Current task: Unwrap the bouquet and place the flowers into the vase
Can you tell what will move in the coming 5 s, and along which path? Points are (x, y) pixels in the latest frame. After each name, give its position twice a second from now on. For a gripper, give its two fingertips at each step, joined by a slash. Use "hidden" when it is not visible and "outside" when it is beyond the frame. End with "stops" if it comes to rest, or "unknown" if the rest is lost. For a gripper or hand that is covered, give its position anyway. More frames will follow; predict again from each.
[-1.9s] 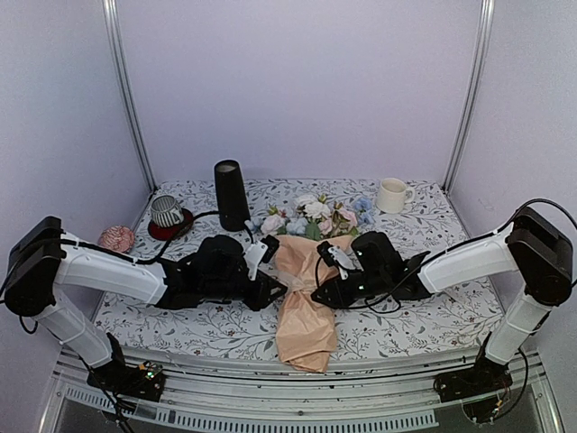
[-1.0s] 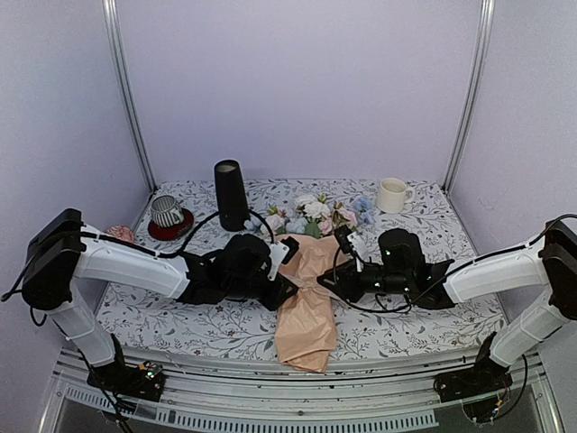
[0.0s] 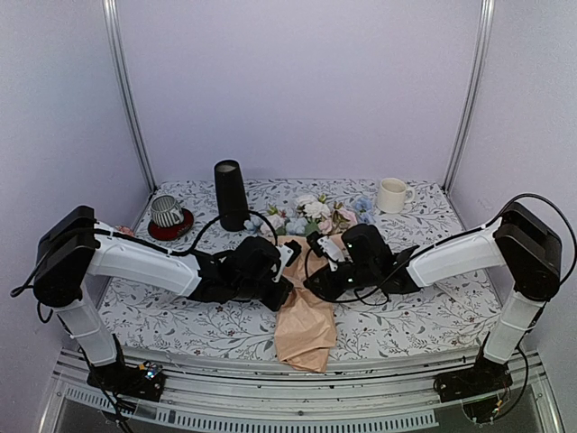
robot's right gripper: (305, 285)/(307, 283) (317, 277)/(319, 275) (327, 259)/(330, 257) (324, 265)/(327, 261) (316, 278)/(318, 274) (310, 285)/(312, 282) (307, 291)/(311, 284) (305, 291)/(309, 283) (305, 295)/(309, 287) (312, 287)/(313, 286) (329, 274)/(330, 274)

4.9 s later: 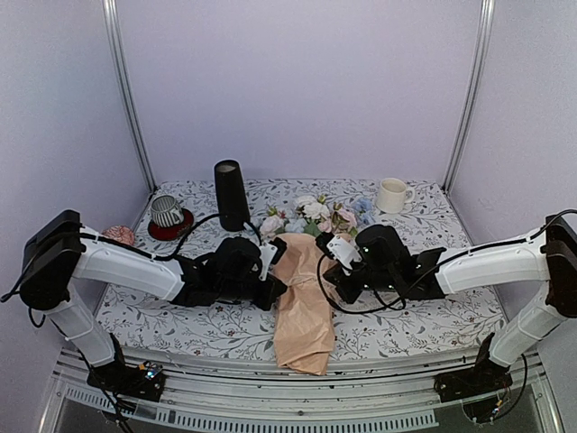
cream ribbon: (310, 282) (315, 278) (315, 281) (314, 281) (314, 280) (315, 279) (315, 281) (313, 282) (312, 283) (314, 276) (327, 272)
robot's left gripper: (284, 287)/(284, 287) (282, 288)/(282, 288) (276, 279)/(285, 284) (284, 277)/(294, 283) (288, 280)/(288, 280) (275, 284)/(275, 284) (270, 286)/(270, 286) (270, 278)/(277, 282) stops
robot's right gripper: (325, 276)/(326, 275) (342, 267)/(346, 264) (329, 272)/(336, 265) (316, 281)/(322, 274) (323, 275)/(324, 274) (357, 266)/(358, 266) (359, 278)/(367, 274) (328, 270)/(335, 261) (314, 283)/(321, 274) (320, 271)/(321, 270) (358, 249)/(361, 247)

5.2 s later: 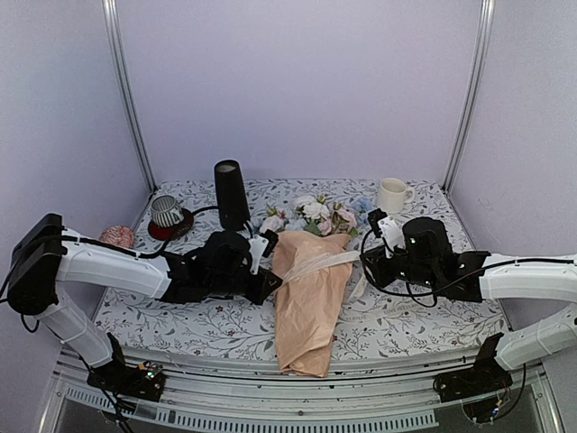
cream ribbon: (334, 271) (326, 272) (323, 275) (324, 275) (325, 275) (327, 275) (328, 275) (326, 275) (320, 278) (319, 275) (332, 268)
robot's left gripper: (274, 278)/(280, 281) (276, 278)/(283, 281) (280, 276)/(285, 279) (280, 276)/(285, 279) (278, 276)/(283, 278) (283, 262)/(292, 266) (295, 262)/(306, 265) (290, 263)/(301, 266) (283, 254)/(294, 257) stops
robot's right gripper: (361, 256)/(365, 254) (345, 273)/(353, 265) (326, 278)/(337, 266) (328, 273)/(339, 260) (336, 262)/(336, 262) (376, 232)/(376, 231) (369, 260)/(378, 251) (347, 283)/(361, 267) (338, 281)/(350, 264) (336, 256)/(337, 254) (347, 230)/(348, 230)

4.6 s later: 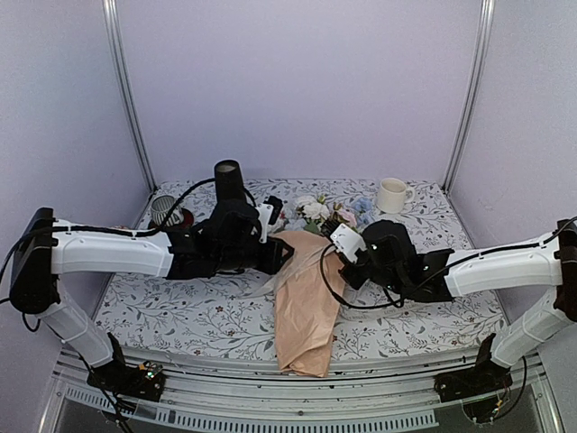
cream ribbon: (320, 273) (336, 267) (354, 276) (364, 287) (362, 289) stops
robot's left gripper: (281, 248)/(291, 251) (284, 251)/(293, 254) (291, 256)/(302, 261) (290, 257)/(301, 261) (291, 258)/(302, 262) (294, 259)/(305, 263) (293, 263)/(303, 267) (286, 261)/(297, 266) (283, 257)/(294, 261) stops
robot's right gripper: (336, 252)/(337, 250) (353, 225)/(353, 224) (403, 220)/(406, 220) (425, 248)/(437, 256) (435, 241)/(453, 253) (423, 274)/(445, 283) (395, 299)/(420, 302) (360, 308)/(381, 303) (348, 310)/(362, 301) (349, 311)/(359, 298) (344, 323)/(355, 308)

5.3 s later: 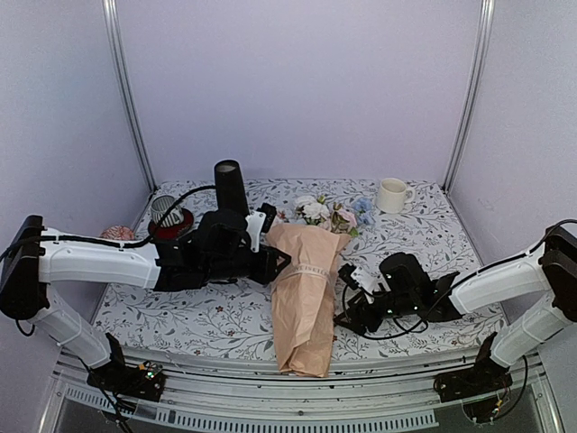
peach and green wrapping paper: (305, 292) (305, 292) (304, 291) (305, 290) (308, 293) (311, 296) (313, 299) (312, 298) (306, 296) (297, 297) (287, 299)
cream ribbon: (359, 288) (356, 288) (336, 278) (337, 270) (333, 269) (328, 269) (317, 261) (296, 256) (282, 267) (281, 279) (281, 290)
robot's left gripper: (278, 256)/(290, 259) (277, 257)/(288, 260) (284, 261)/(295, 266) (303, 256)/(316, 264) (316, 274)/(328, 282) (325, 288)/(336, 294) (324, 282)/(334, 287) (314, 277)/(324, 281) (246, 228)/(258, 229) (187, 225)/(205, 221) (193, 236)/(210, 233)
robot's right gripper: (335, 321)/(348, 305) (336, 306)/(336, 305) (333, 271)/(333, 271) (328, 246)/(329, 245) (333, 246)/(334, 245) (338, 252)/(340, 251) (300, 218)/(301, 217) (257, 203)/(258, 200) (251, 208)/(253, 205) (236, 230)/(253, 212) (288, 227)/(314, 210)

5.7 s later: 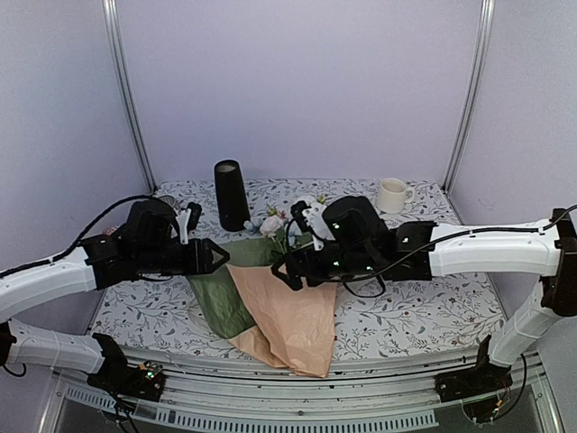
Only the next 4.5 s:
cream ribbon: (279, 307) (338, 293) (338, 293) (338, 293) (344, 291) (351, 289) stops
robot's left gripper: (213, 259)/(229, 257) (215, 287)/(229, 283) (211, 280)/(226, 276) (213, 279)/(227, 276) (237, 269)/(251, 268) (274, 278)/(288, 279) (295, 270)/(307, 272) (301, 268)/(312, 270) (302, 274)/(306, 274) (301, 276)/(305, 276)
robot's right gripper: (273, 271)/(303, 259) (229, 311)/(260, 297) (256, 315)/(259, 313) (285, 279)/(287, 278) (366, 280)/(371, 279) (397, 270)/(414, 272) (386, 267)/(406, 267) (326, 271)/(354, 264) (315, 248)/(328, 251) (304, 253)/(314, 255)

